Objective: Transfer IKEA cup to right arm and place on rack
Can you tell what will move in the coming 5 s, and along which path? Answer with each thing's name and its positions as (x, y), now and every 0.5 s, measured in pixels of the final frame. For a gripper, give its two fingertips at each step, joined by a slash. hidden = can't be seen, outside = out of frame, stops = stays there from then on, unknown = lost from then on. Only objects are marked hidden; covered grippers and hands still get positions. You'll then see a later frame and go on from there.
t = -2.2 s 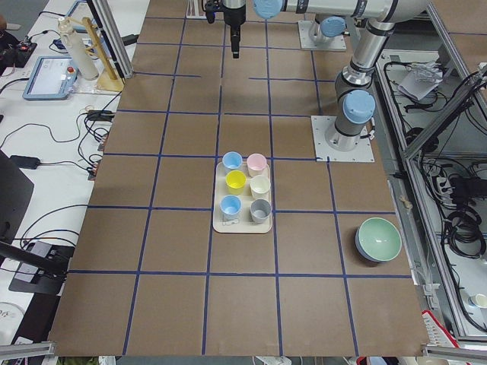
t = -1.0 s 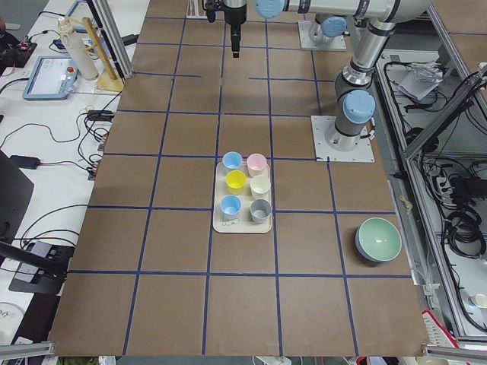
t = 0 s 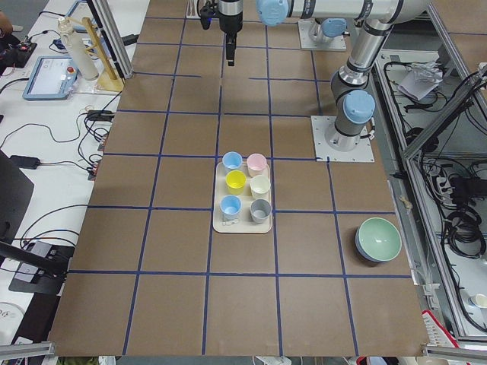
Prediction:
gripper: (231, 66)/(230, 62) (228, 103)/(224, 98) (231, 148)/(227, 144) (238, 182)/(235, 175) (246, 212)/(245, 202) (253, 240)/(254, 228) (253, 239)/(255, 227) (253, 239)/(255, 226) (254, 236)/(255, 225) (254, 234)/(255, 224) (249, 219)/(250, 210)

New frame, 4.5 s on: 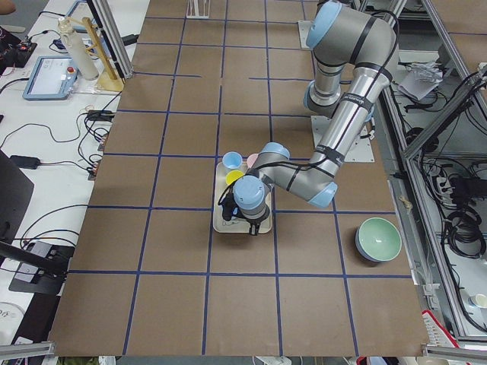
gripper: (254, 234)/(255, 224) (249, 218)/(250, 208) (235, 154)/(231, 149) (222, 93)/(214, 92) (215, 58)/(207, 58) (217, 40)/(210, 40) (221, 25)/(213, 25) (225, 12)/(217, 12) (226, 8)/(218, 8) stops

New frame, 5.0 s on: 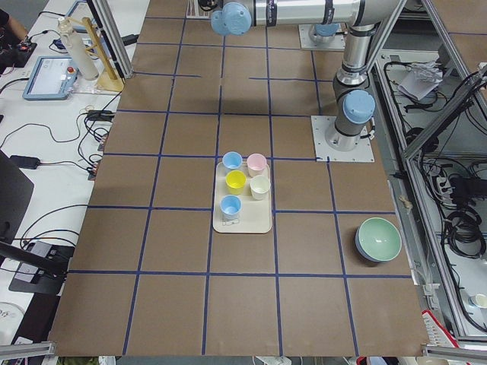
gripper: (226, 7)/(218, 7) (226, 7)/(218, 7) (226, 6)/(218, 6) outside outside (231, 35)/(224, 35) (225, 43)/(220, 43) (216, 51)/(213, 49) (207, 59)/(207, 55) (214, 59)/(214, 54) (218, 59)/(218, 54)

